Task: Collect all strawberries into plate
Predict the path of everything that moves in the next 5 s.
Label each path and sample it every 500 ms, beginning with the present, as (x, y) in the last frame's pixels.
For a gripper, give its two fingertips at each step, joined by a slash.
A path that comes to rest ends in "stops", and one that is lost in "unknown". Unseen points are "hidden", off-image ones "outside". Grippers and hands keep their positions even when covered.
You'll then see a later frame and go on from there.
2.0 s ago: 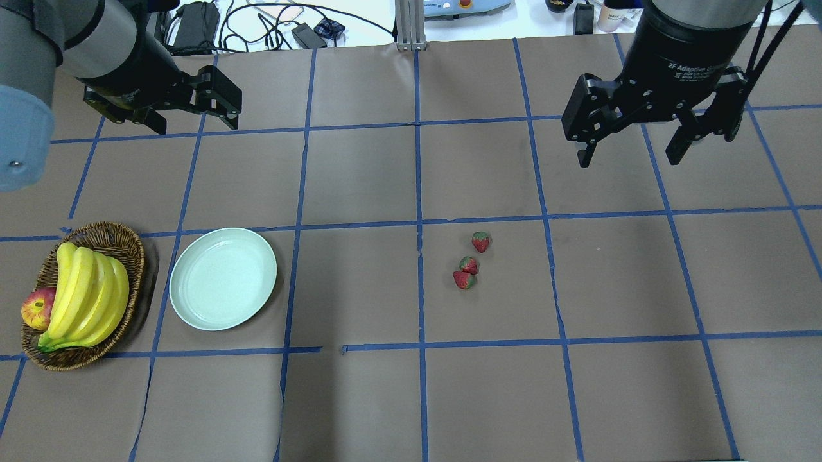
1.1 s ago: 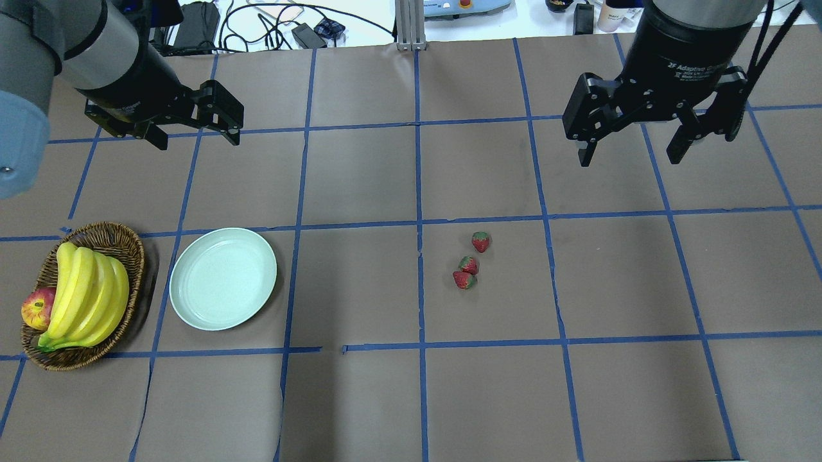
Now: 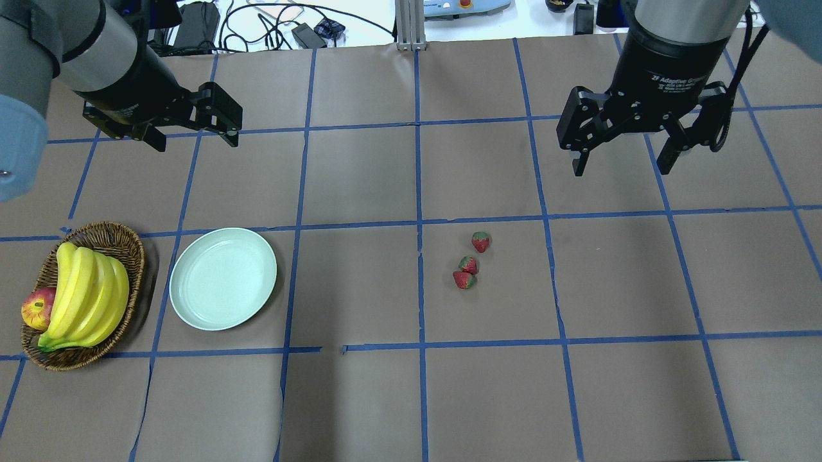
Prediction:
red strawberry: (480, 241) (480, 241) (480, 241) (480, 241) (480, 241) (480, 241) (480, 240) (479, 232) (478, 223) (467, 216) (449, 211)
robot's right gripper: (579, 171)/(658, 170) (540, 176)/(610, 186) (497, 185)/(557, 200) (473, 208)/(524, 224) (472, 224)/(518, 242) (469, 230)/(513, 247) (468, 236)/(510, 252) (471, 241)/(497, 251) (472, 237)/(486, 243) (469, 202)/(484, 209) (458, 199)/(473, 206)

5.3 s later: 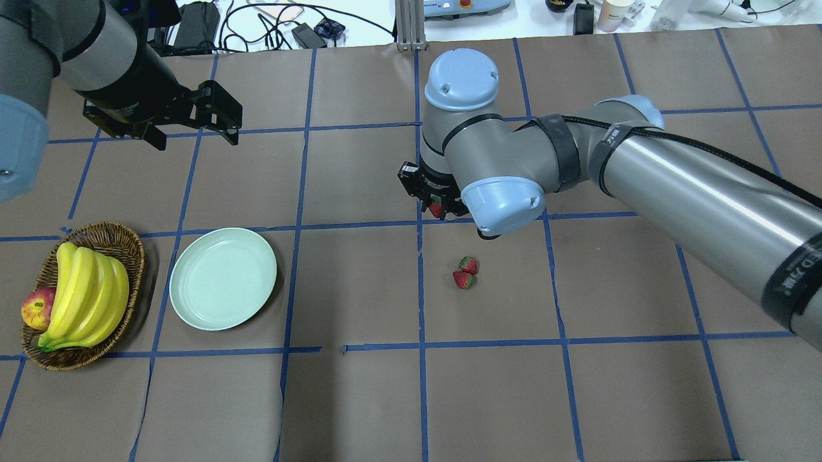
red strawberry: (437, 208) (399, 230) (384, 248) (384, 257) stops
red strawberry: (469, 266) (469, 266) (469, 266) (469, 266) (469, 266) (469, 266) (469, 266) (469, 266) (457, 254) (441, 237) (394, 233)
robot's left gripper: (167, 144)/(233, 138) (167, 144)/(233, 138) (167, 144)/(233, 138) (168, 144)/(234, 138) (168, 144)/(234, 138) (167, 144)/(233, 138) (157, 132)/(224, 126) stops
robot's right gripper: (428, 208)/(443, 215) (390, 228)/(405, 235) (377, 249)/(392, 256) (372, 256)/(389, 264) (377, 227)/(419, 248) (430, 222)/(472, 243) (455, 254)/(493, 273) (455, 257)/(490, 276) (462, 261)/(477, 269) (443, 238)/(458, 246) (385, 231)/(400, 240)

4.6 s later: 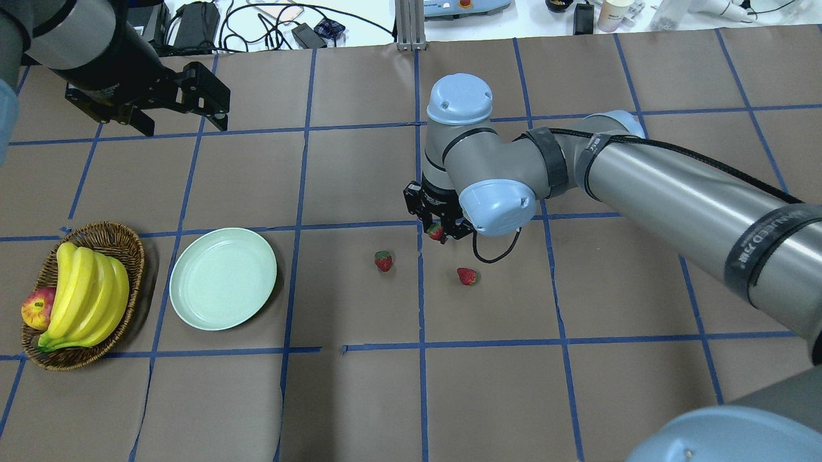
red strawberry: (437, 232) (384, 236) (361, 249) (338, 254) (318, 256) stops
robot's right gripper: (429, 231)/(444, 240) (373, 235)/(388, 244) (355, 248)/(370, 256) (350, 252)/(368, 260) (344, 228)/(386, 249) (398, 221)/(442, 238) (447, 254)/(491, 270) (451, 275)/(498, 283) (447, 279)/(493, 278) (458, 281)/(496, 275) (457, 282)/(495, 276)

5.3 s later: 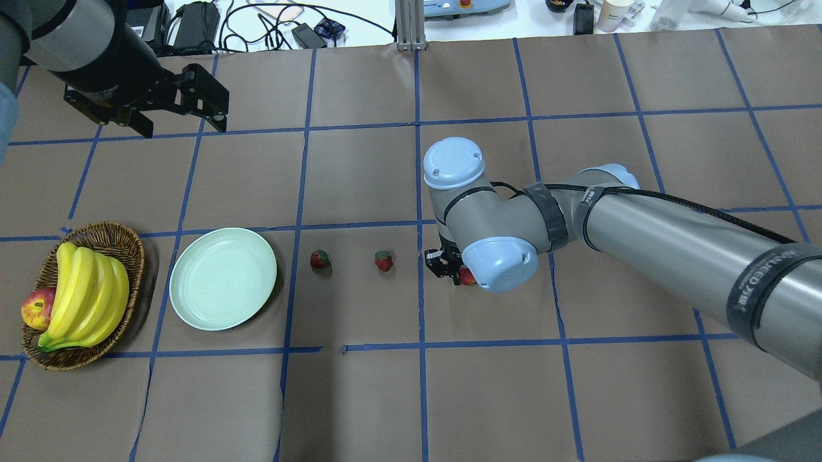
red strawberry: (467, 276) (456, 265) (419, 238) (376, 234) (354, 243) (338, 248) stops
robot's left gripper: (154, 132)/(221, 126) (153, 130)/(220, 124) (152, 130)/(220, 124) (152, 130)/(220, 124) (152, 130)/(220, 125) (158, 138)/(224, 133) (206, 196)/(262, 194) (261, 225)/(304, 239) (288, 229)/(320, 253) (305, 248)/(332, 273) (313, 252)/(331, 271)
robot's right gripper: (458, 281)/(486, 277) (453, 270)/(470, 268) (412, 236)/(430, 237) (366, 233)/(383, 237) (345, 247)/(363, 251) (336, 238)/(381, 248) (421, 201)/(471, 211) (526, 177)/(585, 180) (556, 173)/(621, 173) (555, 164)/(621, 166) (558, 157)/(625, 159)

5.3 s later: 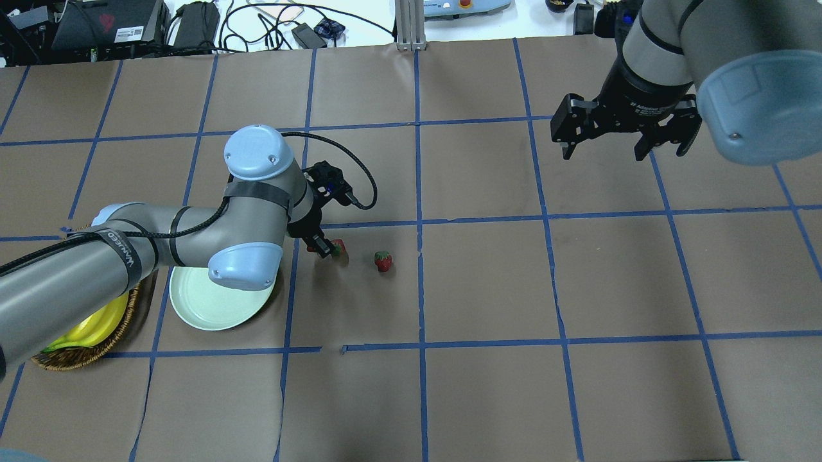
red strawberry: (316, 245) (250, 237) (259, 266) (241, 268) stops
red strawberry: (335, 249) (335, 249) (335, 249) (335, 249) (335, 249) (335, 249) (332, 247) (305, 224) (247, 239) (256, 261) (253, 262)
robot's left gripper: (312, 240)/(322, 251) (246, 230)/(257, 240) (228, 256)/(249, 271) (261, 233)/(295, 253) (312, 217)/(342, 237) (326, 230)/(353, 250) (332, 243)/(345, 253) (305, 223)/(316, 232) (241, 242)/(253, 251) (246, 254)/(270, 267) (293, 235)/(333, 237)
robot's right gripper: (568, 154)/(635, 155) (574, 162)/(644, 163) (576, 167)/(646, 167) stops

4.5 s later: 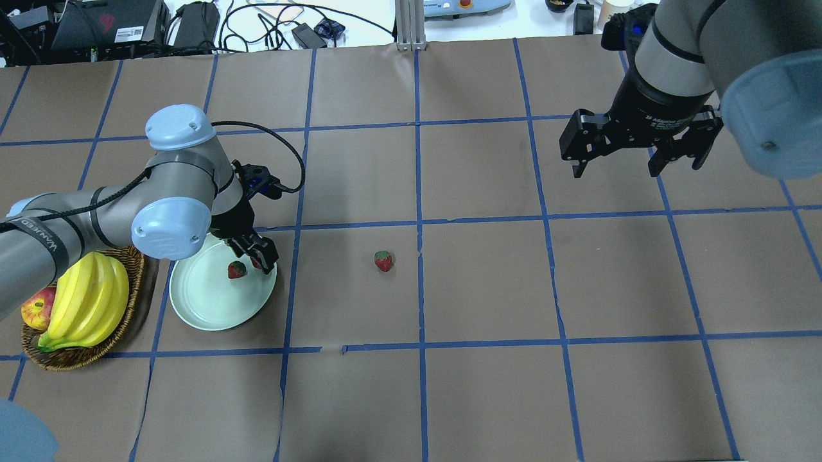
red strawberry: (383, 261) (383, 261) (383, 261) (382, 261) (381, 261) (352, 245) (263, 233) (218, 260) (205, 269) stops
robot's left gripper: (246, 255)/(269, 268) (292, 235)/(332, 237) (343, 242)/(385, 230) (362, 261)/(403, 249) (374, 265)/(395, 259) (355, 241)/(371, 238) (267, 229)/(283, 231) (217, 257)/(233, 261) (199, 242)/(239, 253) (199, 192)/(249, 204) (202, 133)/(266, 139)

